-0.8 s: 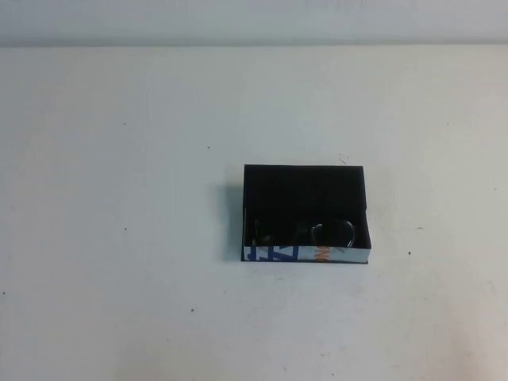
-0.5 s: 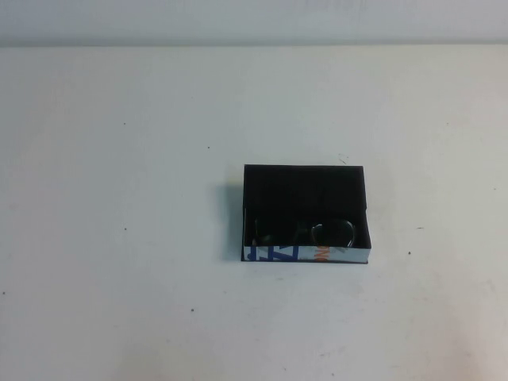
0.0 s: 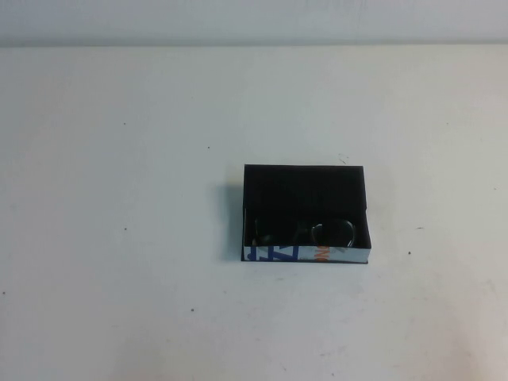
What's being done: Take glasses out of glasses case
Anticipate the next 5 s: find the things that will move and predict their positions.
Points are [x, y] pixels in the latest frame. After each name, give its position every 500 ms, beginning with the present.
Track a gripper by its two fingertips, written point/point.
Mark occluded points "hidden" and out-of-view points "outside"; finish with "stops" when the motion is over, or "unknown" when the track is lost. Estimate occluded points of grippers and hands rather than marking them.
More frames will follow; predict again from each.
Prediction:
black-framed glasses: [305, 235] [305, 235] [305, 235] [305, 235] [307, 244] [307, 244] [307, 244] [312, 220] [331, 209] [413, 256] [441, 276]
robot's right gripper: outside outside outside outside [390, 244]/[389, 237] [335, 244]/[333, 223] [330, 254]/[329, 233] [326, 258]/[326, 242] [352, 200]/[354, 195] [473, 264]/[479, 263] [457, 299]/[466, 299]

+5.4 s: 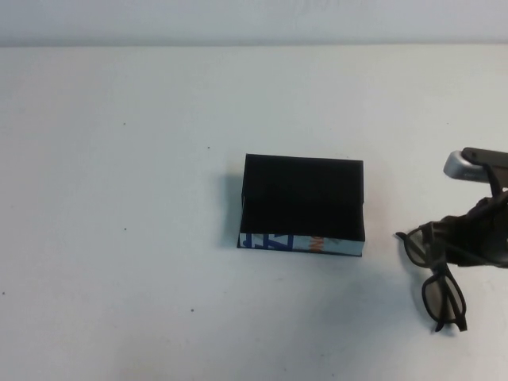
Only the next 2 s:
robot's right gripper: [453, 289]/[480, 288] outside outside outside outside

